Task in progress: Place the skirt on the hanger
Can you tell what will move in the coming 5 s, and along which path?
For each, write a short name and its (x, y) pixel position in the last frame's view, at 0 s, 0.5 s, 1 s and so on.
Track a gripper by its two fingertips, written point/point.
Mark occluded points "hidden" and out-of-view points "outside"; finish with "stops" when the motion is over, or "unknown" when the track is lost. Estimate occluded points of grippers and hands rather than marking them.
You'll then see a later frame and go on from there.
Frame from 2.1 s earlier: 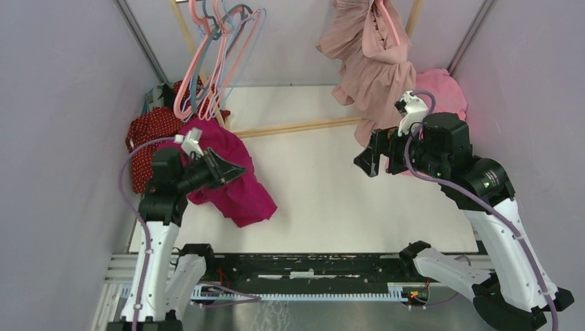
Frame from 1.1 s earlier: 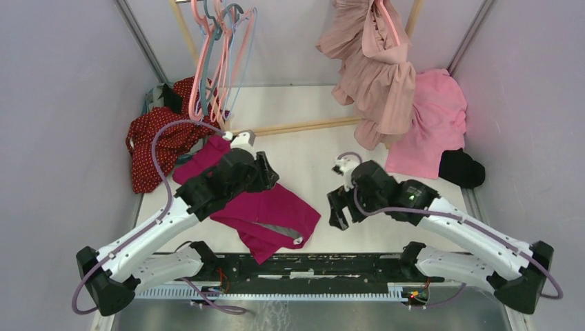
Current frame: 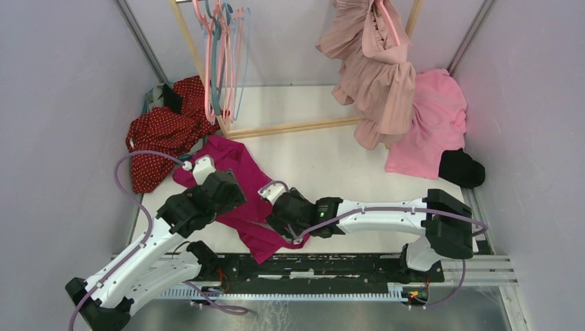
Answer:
magenta skirt: (245, 198) (244, 198) (252, 193) (257, 191) (261, 192) (261, 192) (264, 192) (267, 192) (299, 194) (318, 183) (326, 152)
pink plastic hanger: (209, 61) (211, 60) (212, 60) (214, 59) (215, 59) (217, 58) (219, 57) (220, 57) (221, 56) stops
robot's left gripper: (221, 203)/(242, 193) (222, 202)/(243, 192) (235, 204)/(256, 196) (246, 210)/(267, 208) (241, 206)/(263, 207) (245, 210)/(269, 212) (242, 207)/(258, 208) (254, 190)/(254, 190) (262, 162)/(262, 162) (278, 138)/(278, 138) (282, 93)/(282, 93)
robot's right gripper: (283, 229)/(297, 211) (294, 214)/(294, 214) (311, 185)/(311, 185) (324, 185)/(324, 185) (330, 185)/(330, 185) (331, 185)/(331, 185) (332, 185)/(332, 185) (333, 186)/(333, 186) (351, 169)/(351, 169) (368, 156)/(368, 156) (374, 99)/(374, 99)

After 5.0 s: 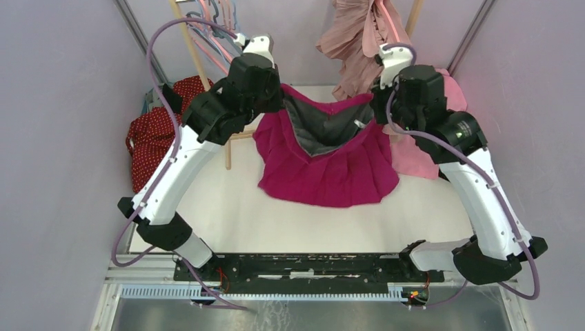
magenta skirt: (326, 151) (323, 170) (314, 186) (312, 196) stops
robot's left gripper: (282, 94)/(282, 94) (272, 150)/(272, 150) (259, 192)/(266, 192) (242, 184)/(257, 183) (236, 183)/(254, 181) (228, 192)/(245, 190) (225, 196)/(242, 193) stops
robot's right gripper: (373, 101)/(373, 101) (366, 153)/(366, 153) (355, 191)/(367, 187) (329, 116)/(334, 114) (271, 88)/(272, 87) (217, 96)/(219, 94) (215, 89)/(220, 86) (221, 82)/(229, 79) (229, 84)/(238, 80) (235, 75)/(239, 73) (243, 71)/(243, 71)

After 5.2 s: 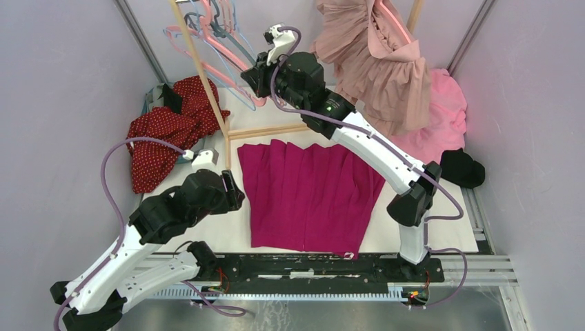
pink plastic hanger: (218, 55) (219, 56) (219, 55) (218, 50) (216, 51) (221, 53) (227, 55) (228, 57) (222, 57) (234, 61) (246, 65)
robot's left gripper: (227, 197)/(243, 195) (228, 197)/(244, 194) (230, 198)/(246, 196) (235, 197)/(251, 195) (238, 197)/(254, 195) (239, 197)/(255, 195) (241, 196)/(257, 194) stops
robot's right gripper: (244, 73)/(244, 73) (256, 76)/(256, 76) (250, 81)/(250, 81) (243, 83)/(243, 83) (236, 87)/(236, 87) (243, 88)/(243, 88) (252, 92)/(252, 92) (261, 93)/(261, 93) (247, 92)/(247, 92) (245, 83)/(245, 83) (267, 99)/(267, 99)

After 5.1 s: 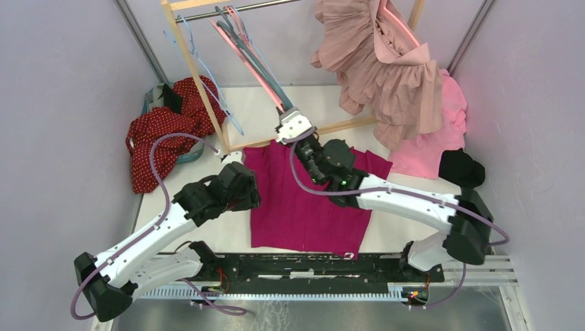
pink plastic hanger: (250, 66) (286, 116) (325, 171) (344, 190) (344, 195) (344, 195) (346, 197) (349, 201) (346, 221) (341, 225) (335, 214)
robot's left gripper: (245, 200)/(260, 198) (247, 201)/(263, 199) (256, 218)/(271, 217) (258, 247)/(275, 250) (255, 244)/(272, 247) (256, 240)/(272, 244) (261, 240)/(269, 242) (271, 229)/(271, 229) (276, 211)/(276, 211) (274, 205)/(274, 205) (284, 196)/(284, 196)
robot's right gripper: (279, 104)/(279, 104) (326, 133)/(326, 133) (356, 181)/(356, 181) (378, 200)/(378, 200) (377, 203)/(377, 203) (378, 204)/(378, 204) (377, 205)/(377, 205) (384, 208)/(384, 208) (389, 226)/(389, 226) (379, 229)/(379, 229) (376, 220)/(376, 220)

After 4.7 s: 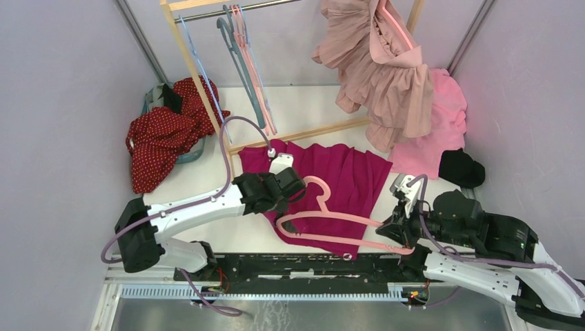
magenta skirt: (317, 194) (319, 193) (317, 191) (312, 188) (307, 185) (308, 181) (308, 178) (297, 178) (289, 178) stops
pink plastic hanger: (338, 226) (334, 207) (320, 194) (304, 188) (298, 182) (300, 174) (299, 171) (285, 178) (279, 182) stops
robot's left gripper: (279, 202)/(279, 202) (284, 195)/(284, 195) (292, 186)/(292, 186) (291, 185)/(291, 185) (287, 179)/(287, 179) (292, 163)/(292, 163) (296, 159)/(296, 159) (283, 164)/(283, 164) (274, 171)/(282, 172) (256, 170)/(272, 171) (260, 160)/(279, 163)
robot's right gripper: (376, 227)/(376, 227) (373, 211)/(373, 211) (356, 204)/(356, 204) (337, 200)/(337, 200) (334, 199)/(334, 199) (337, 192)/(337, 192) (334, 190)/(334, 190) (316, 191)/(316, 191) (311, 197)/(311, 197) stops

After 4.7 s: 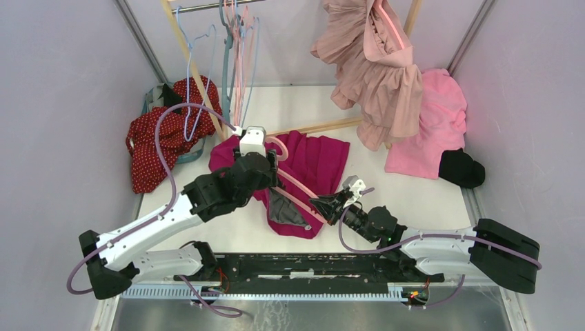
robot's left gripper: (258, 165)/(276, 166) (262, 160)/(281, 162) (266, 160)/(285, 163) (267, 158)/(284, 162) (276, 157)/(286, 160) (277, 160)/(282, 162) (272, 166)/(277, 167) (266, 164)/(272, 165) stops
robot's right gripper: (310, 198)/(310, 198) (310, 198)/(310, 198) (309, 198)/(309, 198) (310, 198)/(310, 198) (309, 198)/(309, 198) (308, 200)/(308, 200) (313, 207)/(319, 200) (326, 210)/(333, 207) (314, 231)/(321, 226) (315, 229)/(326, 222) (315, 228)/(320, 225)

